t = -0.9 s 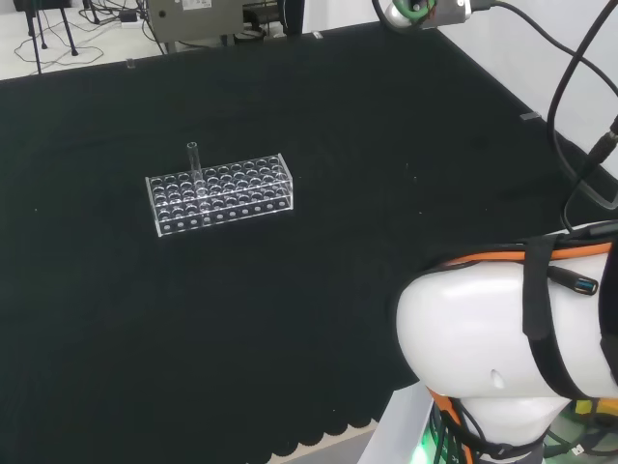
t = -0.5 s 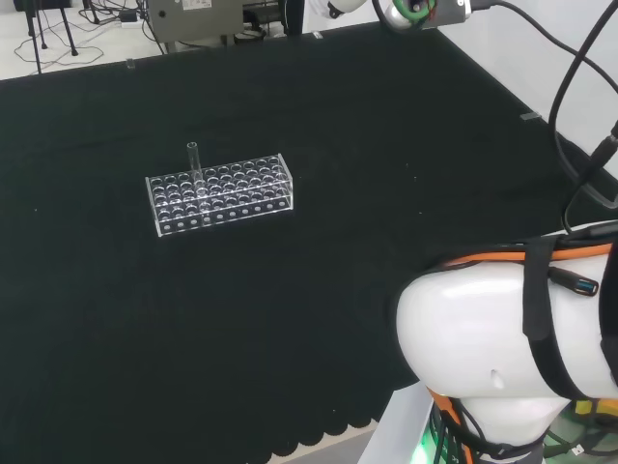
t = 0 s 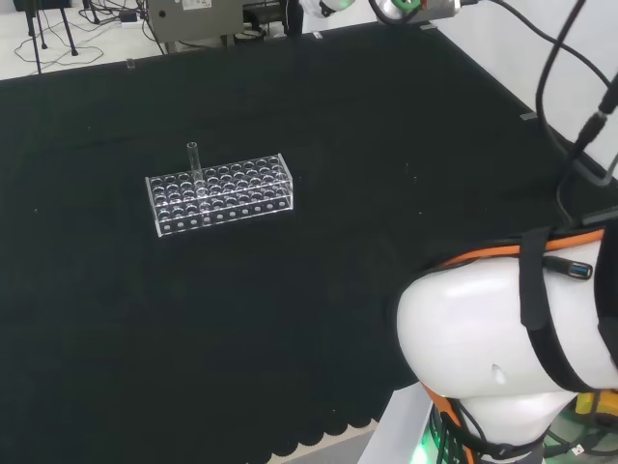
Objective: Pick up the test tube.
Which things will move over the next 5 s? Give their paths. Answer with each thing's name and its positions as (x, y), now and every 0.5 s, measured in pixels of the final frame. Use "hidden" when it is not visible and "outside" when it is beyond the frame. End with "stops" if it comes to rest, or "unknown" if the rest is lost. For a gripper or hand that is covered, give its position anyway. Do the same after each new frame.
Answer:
robot's hand: outside outside outside (247, 19) (227, 36) (213, 68) (205, 101) (198, 122) (199, 137) (205, 149) (195, 147)

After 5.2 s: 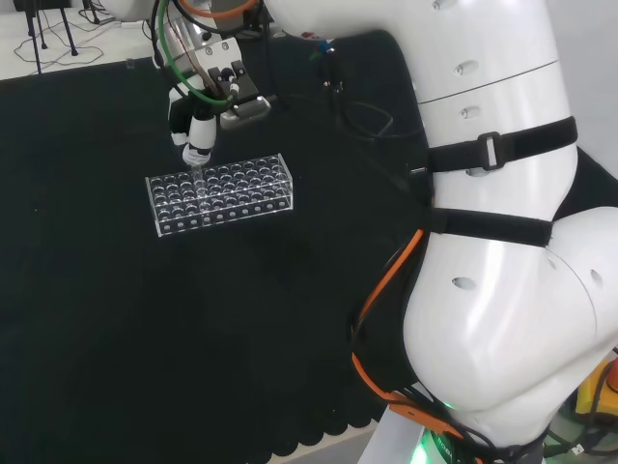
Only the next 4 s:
clear test tube: (199, 183) (199, 183) (199, 183) (199, 183) (199, 181) (196, 172) (196, 166) (196, 155) (197, 143)
robot's hand: (196, 147) (201, 148) (196, 148) (199, 150) (201, 150) (197, 138) (198, 135) (202, 127) (203, 113)

